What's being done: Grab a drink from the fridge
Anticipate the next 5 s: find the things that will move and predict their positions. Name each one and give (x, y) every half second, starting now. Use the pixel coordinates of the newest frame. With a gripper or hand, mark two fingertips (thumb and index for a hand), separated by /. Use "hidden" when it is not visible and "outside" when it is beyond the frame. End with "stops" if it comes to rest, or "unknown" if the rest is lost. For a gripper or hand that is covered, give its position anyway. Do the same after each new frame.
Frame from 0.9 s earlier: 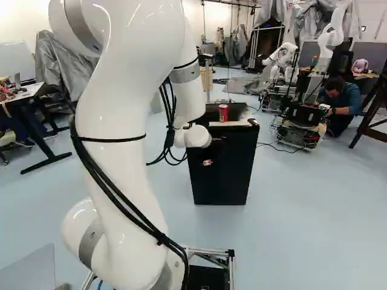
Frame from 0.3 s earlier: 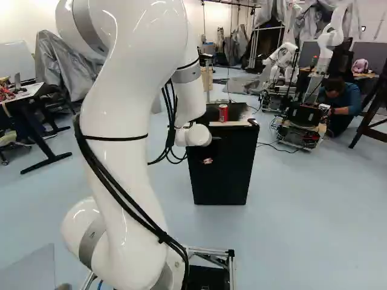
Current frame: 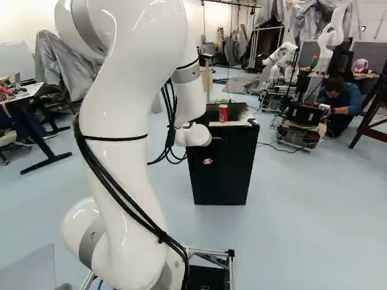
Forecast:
red soda can: (223, 113) (223, 113) (223, 113) (223, 113) (223, 113) (223, 113) (223, 113) (223, 113) (225, 113) (226, 109) (225, 105)
robot gripper: (201, 141)/(223, 141) (198, 144)/(221, 144) (196, 144)/(219, 145) (201, 132)/(224, 133) (208, 123)/(231, 124) (213, 119)/(235, 121) (215, 116)/(237, 117) (217, 113)/(236, 114) (220, 113)/(232, 114) (220, 109)/(232, 109) (219, 105)/(232, 106)
human hand: (328, 111)/(327, 114) (328, 111)/(327, 114) (328, 111)/(327, 114) (328, 111)/(327, 115) (329, 111)/(327, 114) (329, 111)/(327, 115) (329, 111)/(327, 115) (328, 111)/(326, 114) (324, 109)/(322, 111) stops

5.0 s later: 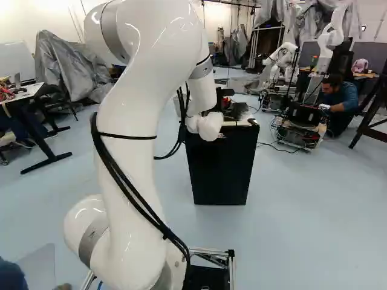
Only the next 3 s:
red soda can: (225, 105) (221, 106) (214, 108) (204, 112) (191, 122) (184, 131) (179, 139)
robot gripper: (219, 105)/(232, 106) (215, 106)/(228, 106) (208, 108)/(221, 108) (198, 112)/(211, 112) (185, 121)/(199, 122) (177, 130)/(192, 130) (172, 138)/(187, 138)
human hand: (323, 108)/(320, 109) (324, 108)/(321, 109) (326, 109)/(324, 112) (329, 112)/(327, 116) (328, 114)/(326, 118) stops

